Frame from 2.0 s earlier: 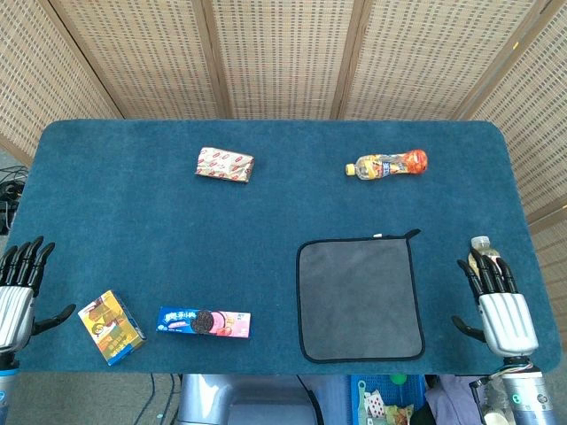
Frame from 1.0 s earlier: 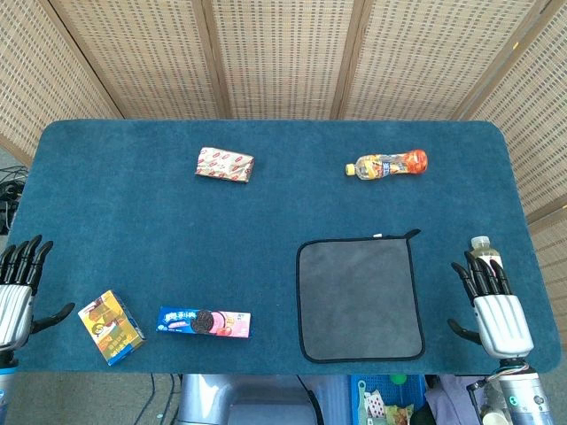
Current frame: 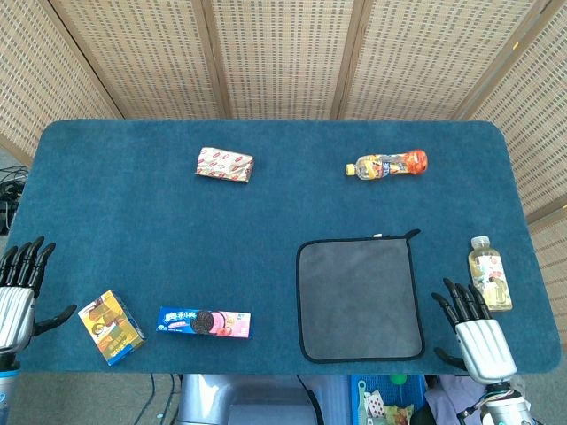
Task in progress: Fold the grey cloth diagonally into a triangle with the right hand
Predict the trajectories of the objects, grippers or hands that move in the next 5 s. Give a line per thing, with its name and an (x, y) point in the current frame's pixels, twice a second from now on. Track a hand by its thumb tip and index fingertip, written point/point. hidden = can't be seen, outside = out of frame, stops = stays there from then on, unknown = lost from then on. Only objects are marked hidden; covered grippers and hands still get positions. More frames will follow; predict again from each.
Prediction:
right robot hand: (436, 349)/(432, 294) (414, 360)/(405, 313) (414, 360)/(404, 316) (415, 360)/(406, 318) (416, 359)/(408, 318) (416, 359)/(408, 319) (414, 357)/(405, 318) (412, 356)/(406, 323) (411, 354)/(411, 334) (410, 350)/(412, 337) (411, 343)/(413, 338)

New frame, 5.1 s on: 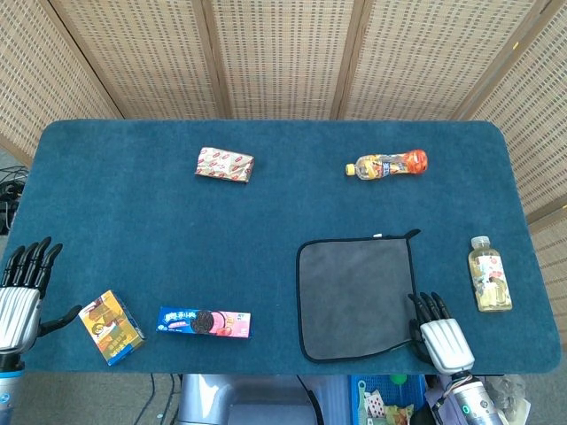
grey cloth with green underside: (358, 298) (356, 297) (351, 294) (349, 290) (347, 288) (345, 286) stops
right robot hand: (411, 342)/(413, 338) (400, 329)/(400, 324) (382, 306)/(382, 302) (360, 288)/(361, 284) (347, 276)/(349, 272) (342, 266)/(344, 262) (339, 262)/(341, 258) (334, 262)/(336, 259) stops

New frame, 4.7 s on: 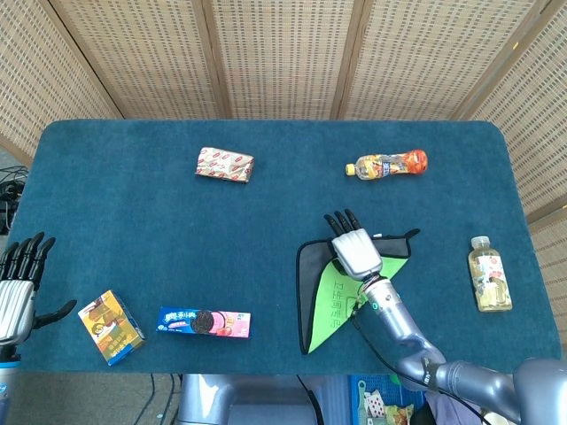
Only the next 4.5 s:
right robot hand: (333, 260)/(335, 257) (333, 260)/(335, 257) (327, 260)/(329, 257) (322, 258)/(323, 254) (317, 258)/(319, 254) (314, 257)/(316, 254) (311, 257)/(313, 253) (312, 256)/(309, 244) (319, 258)/(307, 226) (367, 269)/(354, 223)

